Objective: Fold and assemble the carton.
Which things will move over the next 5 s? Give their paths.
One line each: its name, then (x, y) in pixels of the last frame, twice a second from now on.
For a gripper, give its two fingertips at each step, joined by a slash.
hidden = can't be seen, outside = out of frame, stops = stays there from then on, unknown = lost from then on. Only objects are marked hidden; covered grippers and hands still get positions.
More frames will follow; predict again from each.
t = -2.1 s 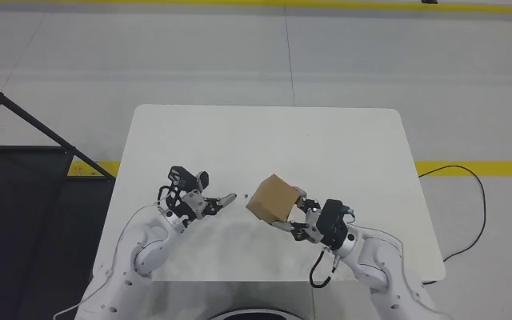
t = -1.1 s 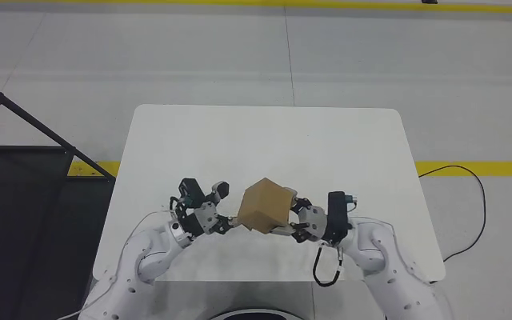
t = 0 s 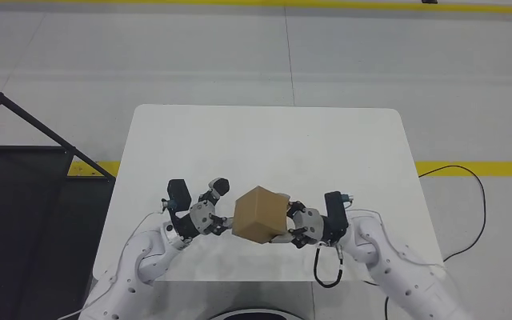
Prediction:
robot's left gripper: (224, 178)/(246, 220) (228, 179)/(249, 224) (225, 181)/(244, 224) (227, 183)/(241, 229) (230, 196)/(236, 215) (247, 219)/(247, 219) (248, 223)/(248, 223) (251, 223)/(251, 224) (252, 225)/(252, 225) stops

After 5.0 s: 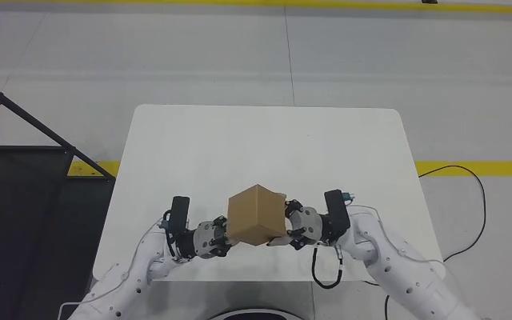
brown cardboard carton: (256, 215) (258, 216) (254, 222) (262, 216) (264, 214) (252, 206) (251, 203) (281, 192) (297, 188) (263, 194) (250, 210)
robot's left gripper: (250, 227)/(250, 228) (243, 223)/(243, 224) (240, 224)/(240, 225) (225, 217)/(225, 218) (213, 207)/(213, 207) (209, 201)/(209, 202) (202, 199)/(202, 200) (202, 201)/(202, 202) (196, 200)/(196, 201) (192, 189)/(197, 212) (185, 179)/(195, 233)
robot's right gripper: (267, 242)/(264, 198) (270, 243)/(267, 199) (266, 249)/(262, 204) (273, 246)/(270, 199) (277, 242)/(273, 196) (253, 233)/(263, 188) (250, 227)/(273, 184) (274, 222)/(293, 175) (308, 220)/(301, 175) (267, 222)/(276, 181) (249, 231)/(264, 197)

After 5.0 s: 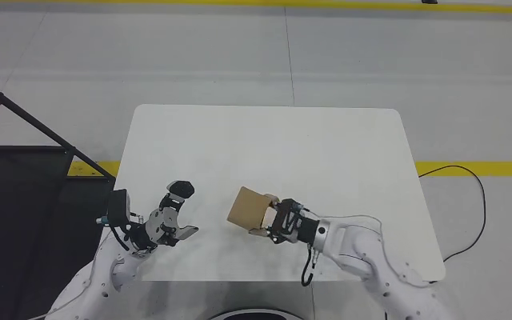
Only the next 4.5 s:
robot's left gripper: (185, 179)/(195, 233) (185, 179)/(195, 233) (197, 182)/(210, 231) (194, 180)/(207, 229) (190, 178)/(203, 226) (186, 179)/(199, 226) (182, 179)/(196, 226) (183, 178)/(197, 226) (170, 171)/(185, 218) (165, 169)/(181, 216)
robot's right gripper: (249, 231)/(264, 197) (247, 229)/(263, 200) (246, 224)/(263, 196) (244, 231)/(269, 191) (247, 217)/(276, 177) (242, 205)/(273, 166) (235, 213)/(263, 174) (233, 210)/(262, 170) (240, 197)/(273, 158) (273, 183)/(312, 149)

